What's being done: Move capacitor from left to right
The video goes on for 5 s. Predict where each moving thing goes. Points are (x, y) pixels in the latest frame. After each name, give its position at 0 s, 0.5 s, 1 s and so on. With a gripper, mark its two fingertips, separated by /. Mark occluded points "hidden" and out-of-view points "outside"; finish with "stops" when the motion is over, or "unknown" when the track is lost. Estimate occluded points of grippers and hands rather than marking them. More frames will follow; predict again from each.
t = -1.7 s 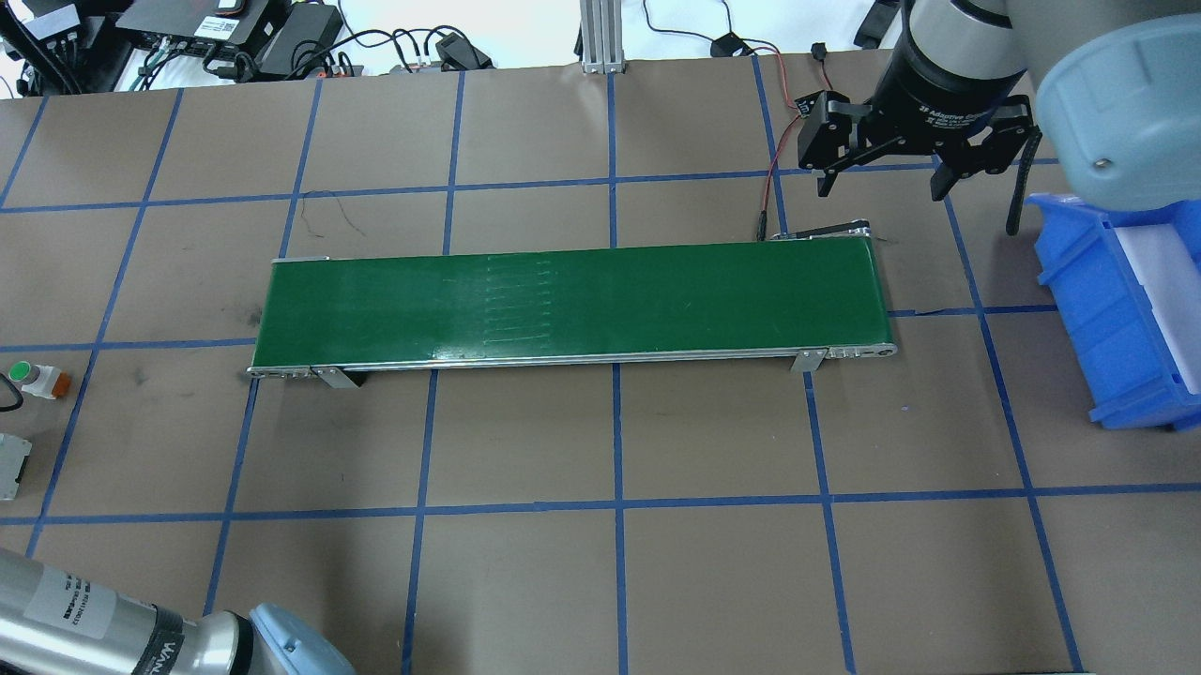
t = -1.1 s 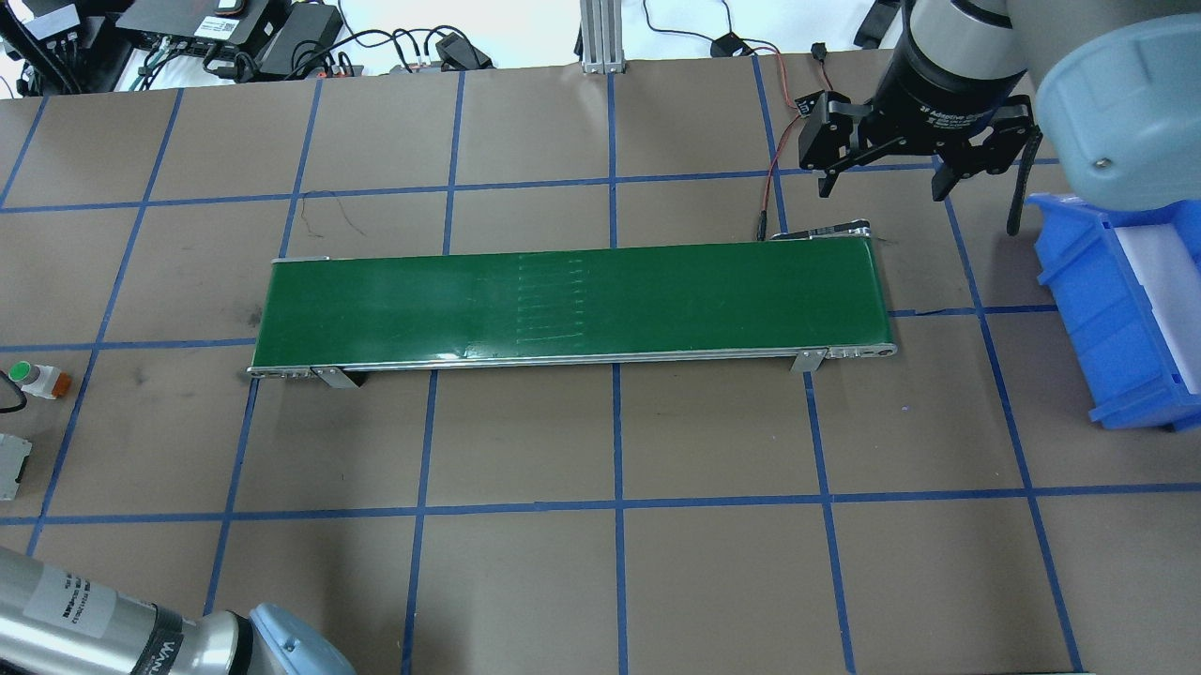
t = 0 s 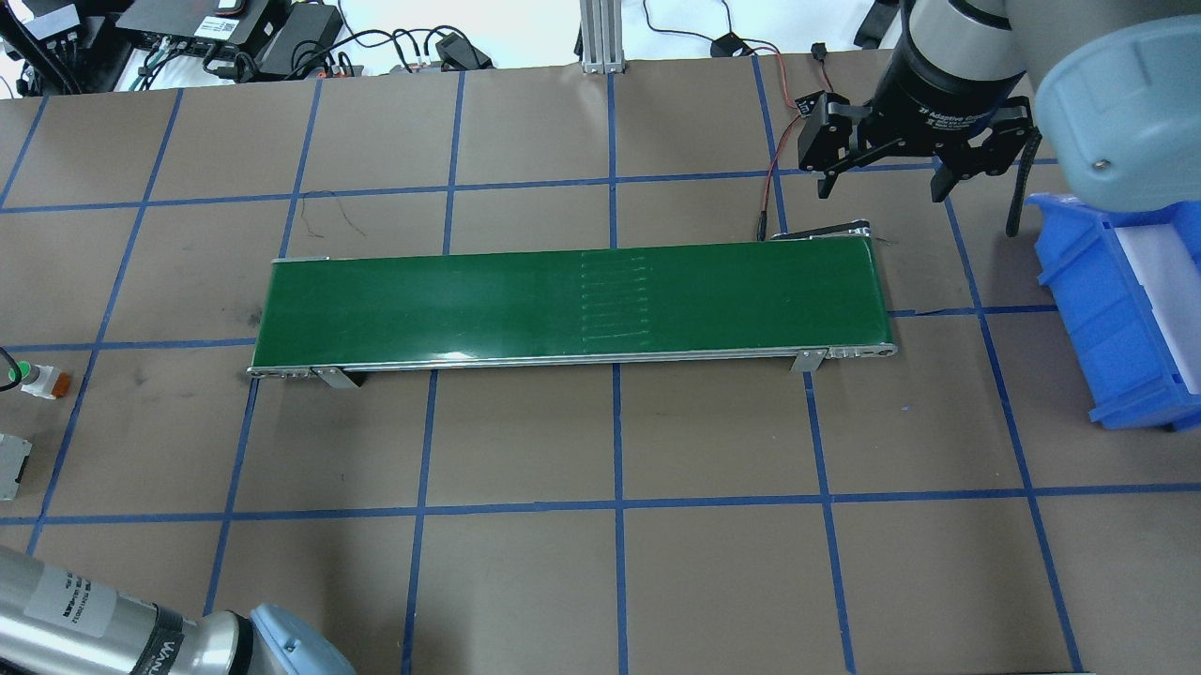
dark cylindrical capacitor: hidden hidden hidden hidden hidden hidden hidden hidden (83, 249) (151, 253) (232, 258)
robot's left gripper: outside outside outside outside outside outside outside outside (61, 254)/(94, 251) (156, 253)/(187, 251) (290, 260)/(314, 260)

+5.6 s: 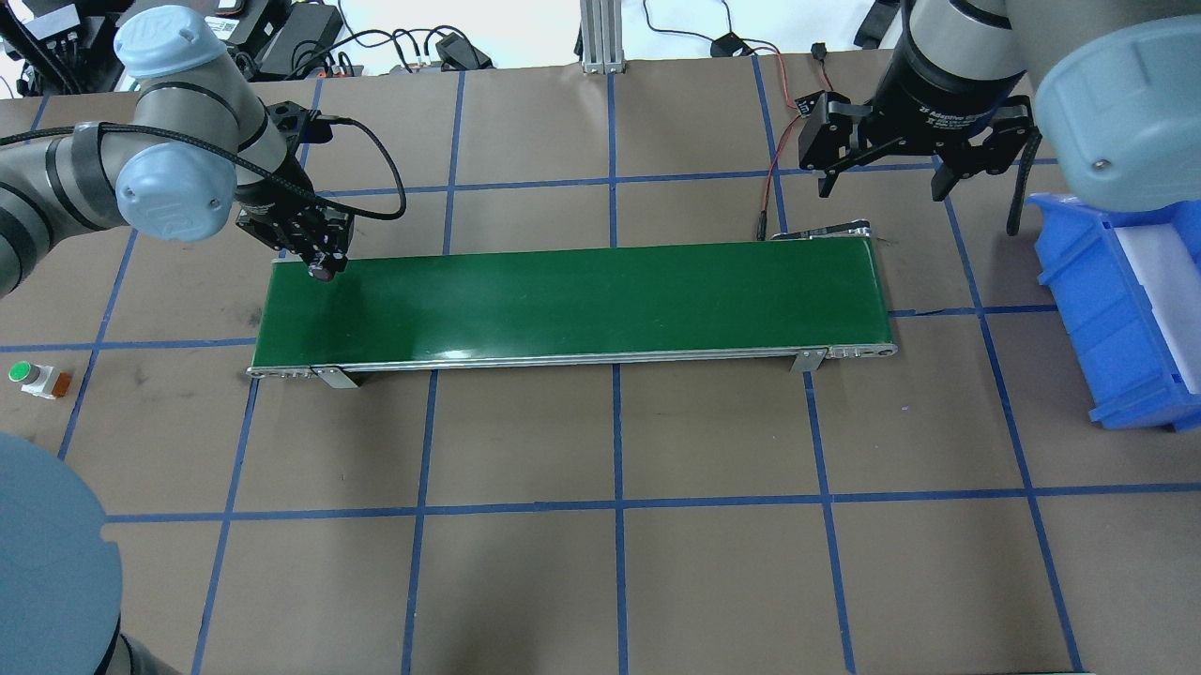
dark cylindrical capacitor: (321, 263) (325, 277) (330, 292) (345, 293) (369, 290) (393, 287) (420, 286) (447, 285) (474, 283) (502, 283) (528, 281)
robot's left gripper: (317, 265)/(340, 266) (320, 274)/(343, 275) (326, 295)/(348, 296) (311, 290)/(349, 292) (241, 210)/(315, 215) (187, 160)/(270, 169) (187, 200)/(273, 204) (229, 226)/(315, 225) (214, 256)/(306, 255) (211, 262)/(307, 260) (246, 242)/(339, 233)
robot's right gripper: (827, 187)/(932, 192) (827, 188)/(932, 192) (828, 188)/(932, 193) (828, 188)/(933, 193) (828, 188)/(933, 193) (828, 189)/(933, 193) (828, 194)/(930, 189) (845, 199)/(943, 194) (821, 198)/(909, 197) (790, 207)/(870, 210) (776, 208)/(852, 212)

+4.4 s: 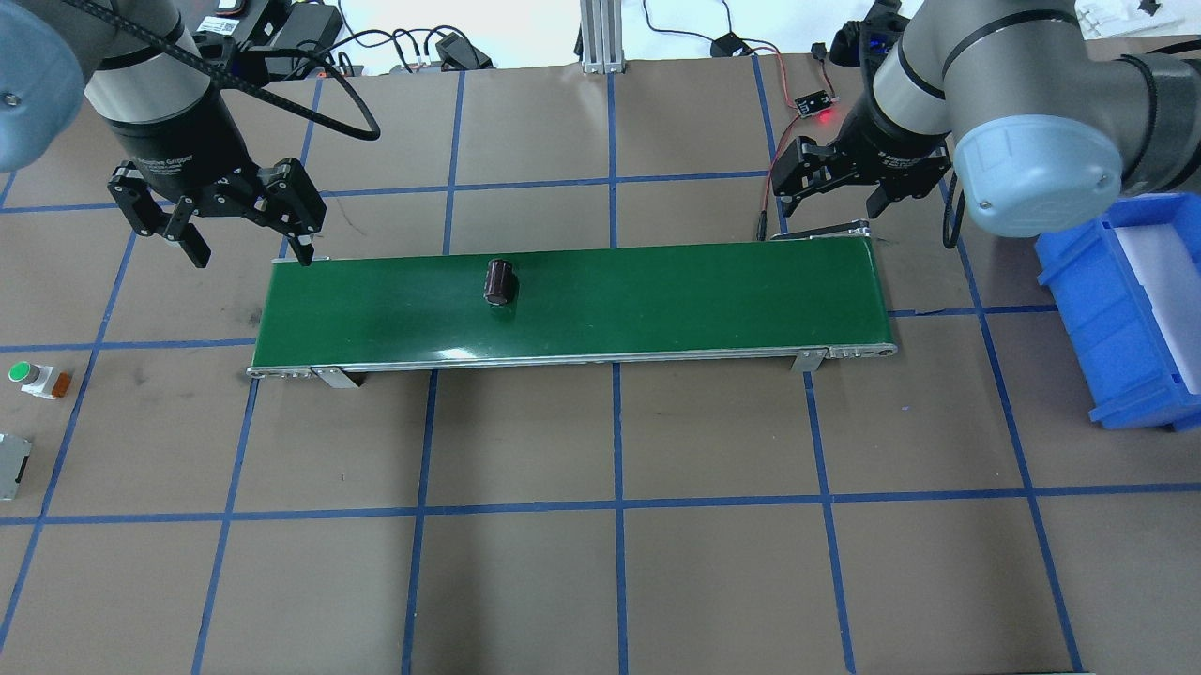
dark cylindrical capacitor: (499, 283) (525, 282) (551, 279) (579, 279) (606, 277) (633, 276) (661, 275) (688, 274) (715, 274) (745, 272) (774, 272)
robot's left gripper: (209, 263)/(305, 261) (242, 243)/(335, 236) (259, 239)/(350, 224) (258, 229)/(349, 213) stops
robot's right gripper: (792, 206)/(872, 209) (777, 208)/(854, 212) (767, 211)/(840, 215) (762, 218)/(833, 223) (749, 222)/(818, 229) (746, 237)/(814, 243) (745, 247)/(812, 253) (743, 248)/(809, 254) (744, 251)/(808, 257) (742, 258)/(804, 263) (742, 261)/(799, 266)

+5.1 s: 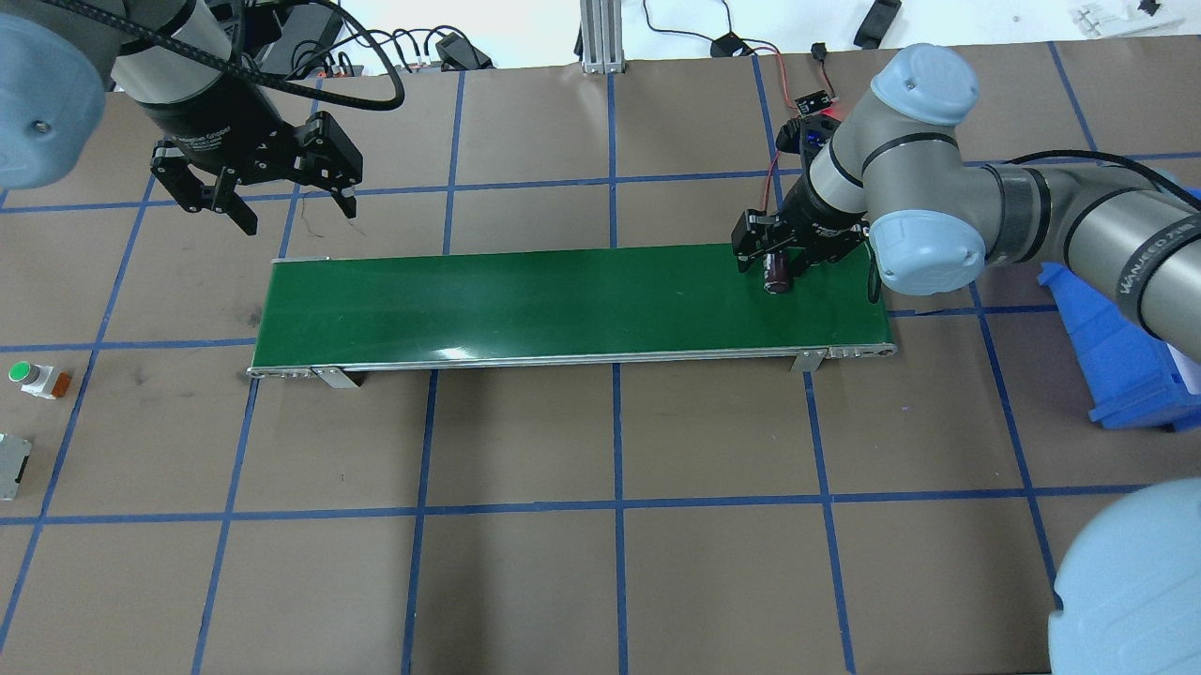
dark cylindrical capacitor: (777, 272) (793, 259) (809, 247) (907, 230) (1058, 233) (1188, 257) hidden (1171, 298) (1168, 301) hidden hidden
robot's right gripper: (743, 262)/(799, 267) (760, 270)/(785, 272) (779, 250)/(804, 251) (862, 219)/(892, 217) (1026, 224)/(1059, 219) (1194, 264)/outside outside (1162, 295)/(1189, 291) (1136, 298)/(1161, 295) (1145, 286)/(1172, 284) (1178, 247)/outside

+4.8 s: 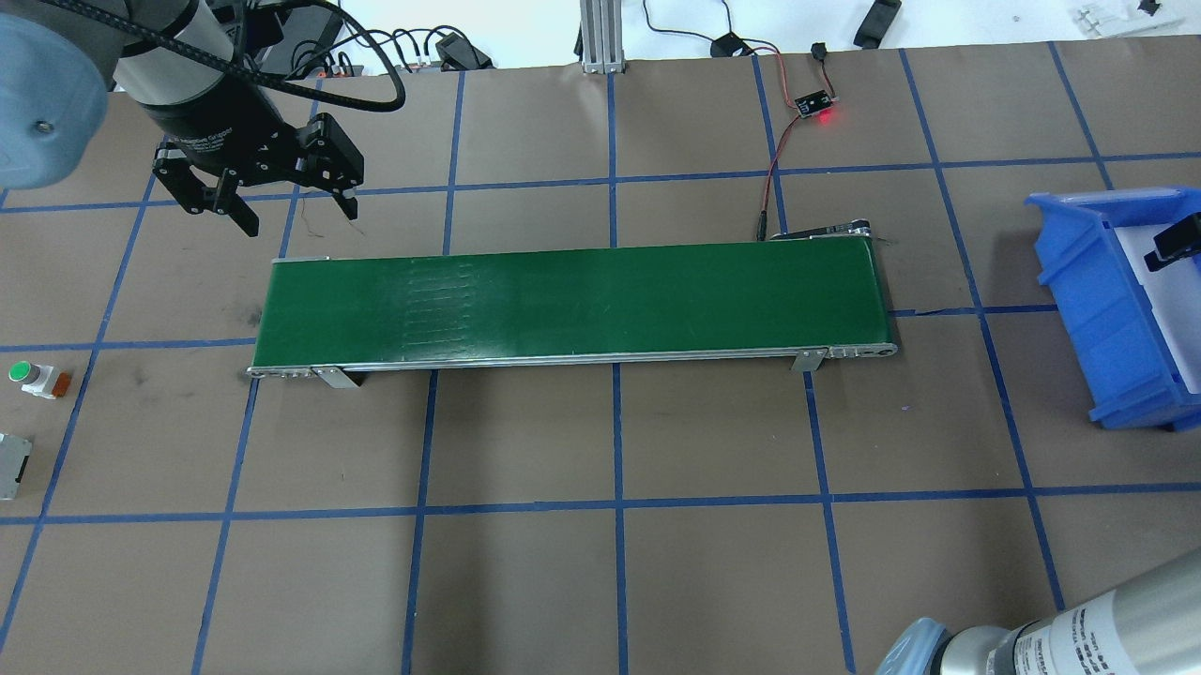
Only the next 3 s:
robot's right gripper: (1157, 267)/outside outside outside (1035, 141)/(1139, 143) (899, 152)/(999, 157) (826, 178)/(923, 184) (826, 191)/(924, 195)

